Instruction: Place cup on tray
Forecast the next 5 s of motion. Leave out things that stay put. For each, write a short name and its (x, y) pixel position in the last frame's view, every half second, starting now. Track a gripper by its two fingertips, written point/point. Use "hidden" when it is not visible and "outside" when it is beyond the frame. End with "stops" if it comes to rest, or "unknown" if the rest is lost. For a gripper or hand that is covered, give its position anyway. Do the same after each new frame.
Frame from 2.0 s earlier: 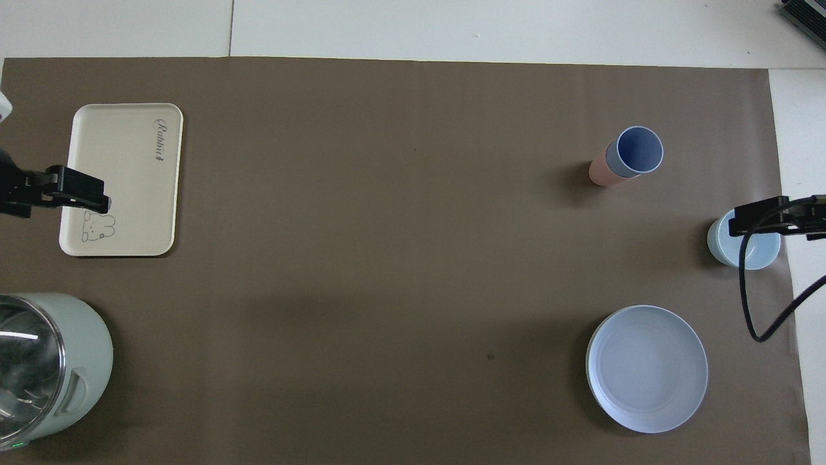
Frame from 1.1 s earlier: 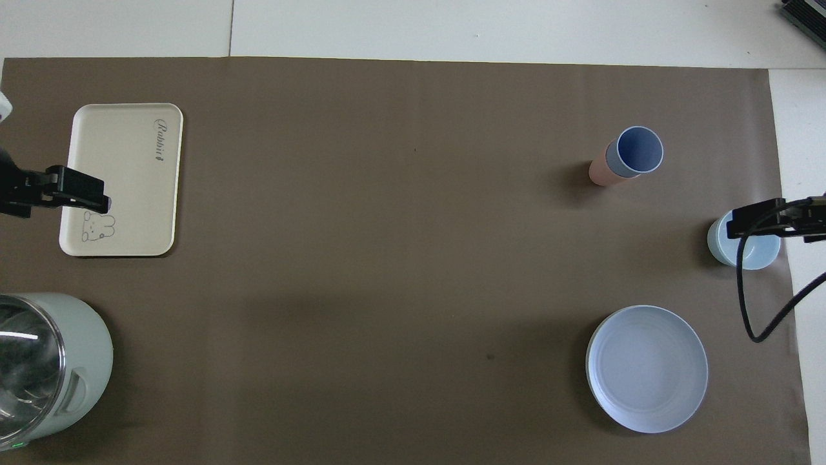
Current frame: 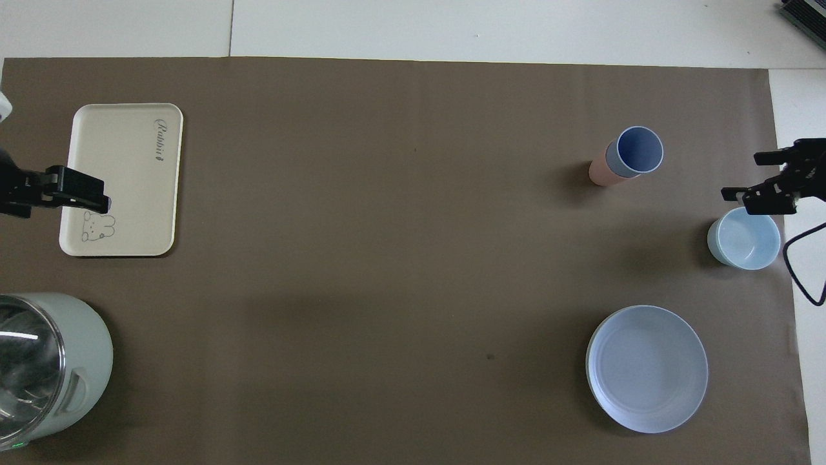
blue cup: (630, 155) (630, 155) (630, 155) (630, 155) (630, 155) (629, 153) (627, 152) (627, 150) (633, 132) (603, 105) (516, 125)
pink cup: (617, 161) (617, 161) (617, 161) (617, 161) (617, 161) (616, 161) (614, 161) (612, 160) (619, 146) (592, 133) (516, 155)
robot's left gripper: (100, 204)/(27, 209) (100, 204)/(27, 209) (99, 204)/(26, 209) (99, 204)/(26, 209) (99, 204)/(26, 209) (99, 204)/(26, 209) (99, 204)/(26, 209) (99, 204)/(26, 209) (97, 193)/(23, 198) (83, 187)/(10, 194) (171, 162)/(114, 171)
robot's right gripper: (756, 158)/(725, 191) (697, 150)/(676, 184) (661, 154)/(645, 190) (641, 149)/(626, 185) (632, 144)/(616, 180) (628, 142)/(611, 177) (616, 142)/(600, 176) (612, 144)/(598, 174) (621, 129)/(604, 159) (580, 112)/(553, 137) (492, 147)/(456, 175)

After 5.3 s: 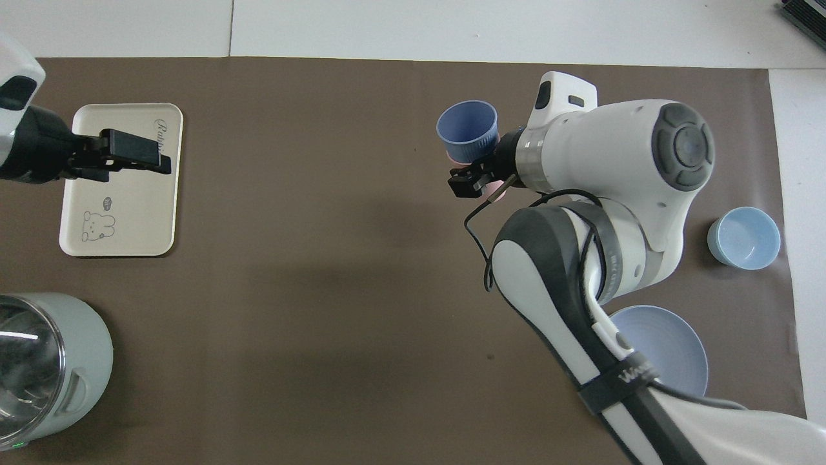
blue cup: (470, 136) (421, 180) (420, 183) (423, 181) (423, 177) (389, 152) (277, 101) (190, 110) (159, 132) (128, 153) (118, 160)
pink cup: (476, 167) (440, 205) (438, 207) (439, 205) (439, 202) (439, 197) (448, 189) (496, 158) (550, 151) (603, 144) (620, 146)
robot's left gripper: (252, 139)/(205, 153) (364, 144)/(323, 163) (410, 179)/(373, 195) (405, 191)/(399, 194) (403, 182)/(400, 184) (347, 133)/(344, 136) (201, 107)/(198, 109) (97, 129)/(93, 130) (73, 156)/(70, 156) (95, 161)/(92, 162) (100, 144)/(69, 150)
robot's right gripper: (468, 163)/(433, 195) (455, 183)/(422, 217) (454, 185)/(420, 218) (455, 186)/(421, 219) (458, 182)/(423, 215) (458, 181)/(424, 213) (484, 155)/(447, 186) (559, 111)/(527, 142) (625, 109)/(599, 139) (618, 119)/(596, 147) (622, 131)/(604, 161)

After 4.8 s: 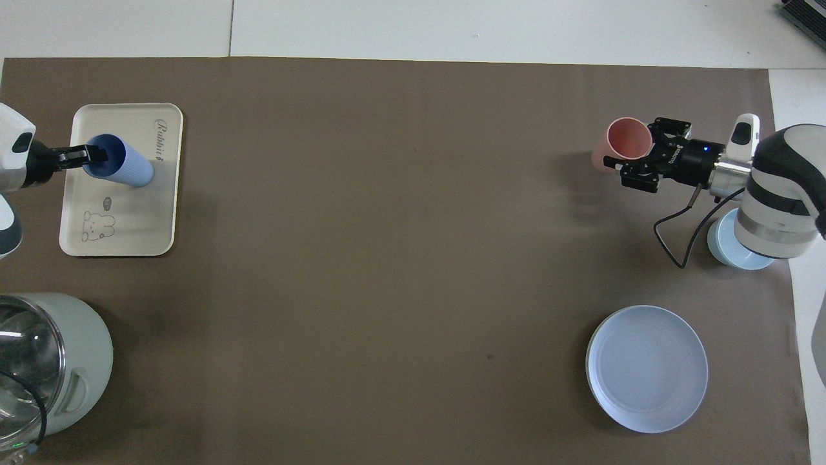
robot's left gripper: (100, 154)/(84, 158) (84, 138)/(35, 143) (153, 148)/(93, 151) (125, 163)/(52, 165) (114, 192)/(38, 195) (96, 219)/(20, 223) (85, 220)/(10, 226) (65, 220)/outside (64, 213)/outside (63, 207)/outside (65, 207)/outside
robot's right gripper: (622, 128)/(603, 157) (619, 131)/(601, 162) (615, 137)/(597, 169) (619, 133)/(598, 169) (642, 115)/(618, 152) (696, 118)/(660, 148) (737, 153)/(677, 165) outside/(764, 218) outside/(753, 225) stops

